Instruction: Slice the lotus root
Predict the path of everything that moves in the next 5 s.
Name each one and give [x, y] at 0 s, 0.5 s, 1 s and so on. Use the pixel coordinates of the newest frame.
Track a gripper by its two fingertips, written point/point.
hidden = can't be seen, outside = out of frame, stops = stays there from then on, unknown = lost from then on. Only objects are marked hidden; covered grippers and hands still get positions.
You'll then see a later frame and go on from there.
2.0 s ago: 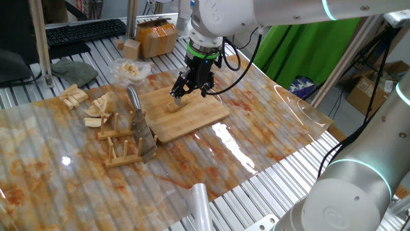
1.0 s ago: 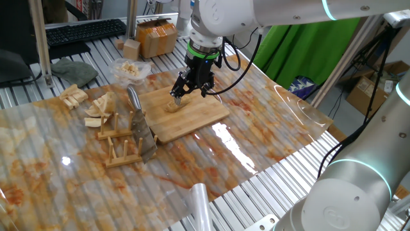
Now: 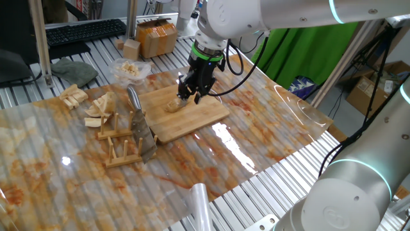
gripper: [183, 104]/[195, 102] [187, 104]/[190, 104] [188, 105]/[188, 105] [181, 108]/[183, 108] [172, 109]/[177, 109] [162, 112]/[168, 112] [151, 113]/[162, 113] [148, 112]/[159, 113] stops

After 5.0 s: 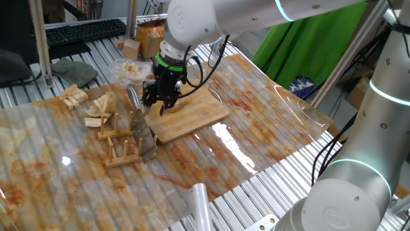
gripper: [148, 113]/[159, 114] [145, 112]/[161, 114] [146, 112]/[161, 114] [146, 112]/[161, 114] [146, 112]/[161, 114] [146, 112]/[160, 114] [147, 113]/[158, 115] [144, 116]/[156, 118] [141, 121]/[152, 123] [137, 123]/[149, 125] [137, 125]/[148, 127]

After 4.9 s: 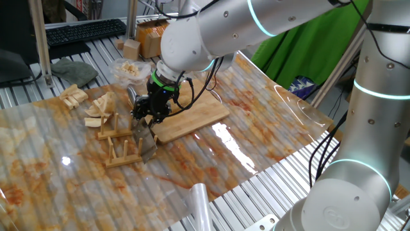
steel cleaver: [142, 127] [142, 127] [142, 127] [142, 127] [142, 127] [142, 127] [141, 127] [140, 127] [139, 127] [137, 125] [137, 120]
gripper: [137, 125]/[148, 127] [136, 127]/[147, 129] [135, 128]/[146, 130] [133, 129]/[144, 132] [132, 130]/[143, 132] [131, 130]/[142, 133] [133, 131]/[139, 132] [135, 132]/[135, 132] [133, 132]/[134, 132] [133, 129]/[133, 129] [133, 125]/[134, 125]

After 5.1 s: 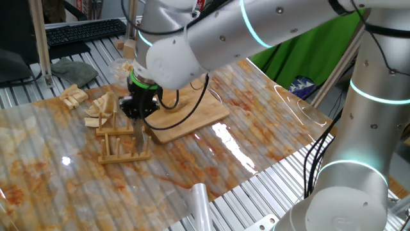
steel cleaver: [137, 119] [139, 110] [145, 100] [161, 96] [172, 90] [182, 82] [187, 76] [192, 73] [192, 76] stops
gripper: [134, 121]/[134, 121] [137, 113]/[137, 113] [143, 102]/[143, 102] [159, 97]/[160, 97] [172, 89]/[172, 89] [179, 81]/[179, 81] [186, 77]/[186, 77] stops

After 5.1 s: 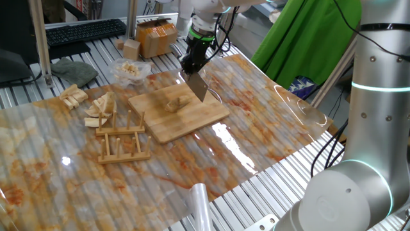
steel cleaver: [193, 77] [199, 78] [195, 81] [184, 87] [177, 94] [171, 100] [168, 103] [172, 98] [176, 94] stops
gripper: [187, 79]/[187, 79] [195, 79]/[195, 79] [191, 81]/[191, 81] [180, 87]/[181, 87] [170, 95]/[170, 95] [165, 102]/[165, 102] [163, 104]/[164, 104] [167, 98]/[167, 98] [171, 93]/[171, 93] stops

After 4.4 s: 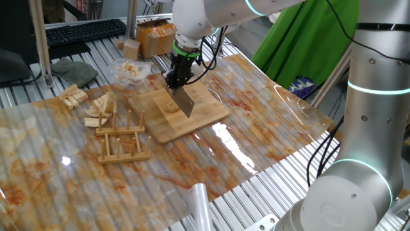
steel cleaver: [178, 92] [177, 93] [175, 94] [173, 96] [170, 101] [170, 101] [170, 101] [169, 98] [170, 94] [173, 95] [176, 95]
gripper: [172, 93]/[172, 93] [170, 94]/[171, 94] [169, 94]/[169, 94] [168, 96]/[168, 96] [165, 102]/[165, 102] [164, 102]/[164, 102] [164, 102]/[164, 102] [163, 99]/[163, 99] [165, 97]/[165, 97] [167, 94]/[167, 94] [170, 96]/[170, 96]

